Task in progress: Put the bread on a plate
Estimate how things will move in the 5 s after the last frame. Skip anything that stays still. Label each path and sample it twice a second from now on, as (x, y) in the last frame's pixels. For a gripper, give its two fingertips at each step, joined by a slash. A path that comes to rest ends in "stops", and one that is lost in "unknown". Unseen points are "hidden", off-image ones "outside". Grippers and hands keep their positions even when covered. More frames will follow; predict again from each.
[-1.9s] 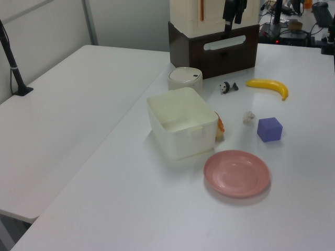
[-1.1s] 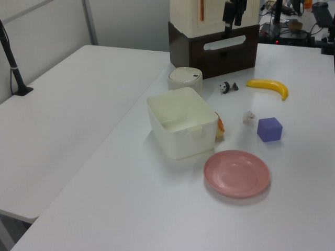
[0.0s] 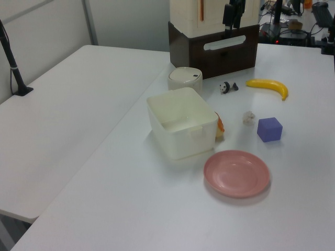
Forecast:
white plastic bin: (182, 123) (182, 123) (182, 123) (182, 123) (182, 123) (182, 123) (180, 123) (179, 124) (177, 124) (174, 124) (174, 124)
gripper: (236, 29)/(228, 37) (235, 35)/(229, 43) (230, 64)/(227, 74) (221, 87)/(218, 99) (219, 94)/(214, 107) (220, 103)/(216, 115) (220, 108)/(215, 120) (219, 108)/(213, 120) (217, 112)/(210, 123) (212, 116)/(206, 126) (210, 122)/(207, 126)

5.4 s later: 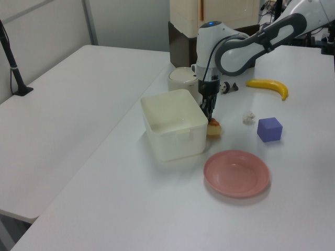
bread roll with orange top: (211, 126) (219, 108) (231, 116) (238, 139) (242, 159) (241, 164) stops
gripper: (209, 122)/(208, 123) (217, 105)/(216, 106) (228, 109)/(228, 111) (236, 139)/(237, 141) (236, 156)/(236, 157) (233, 151)/(237, 163) (221, 126)/(225, 142) (230, 73)/(229, 87) (233, 54)/(229, 66) (235, 33)/(227, 43) (236, 26)/(227, 35)

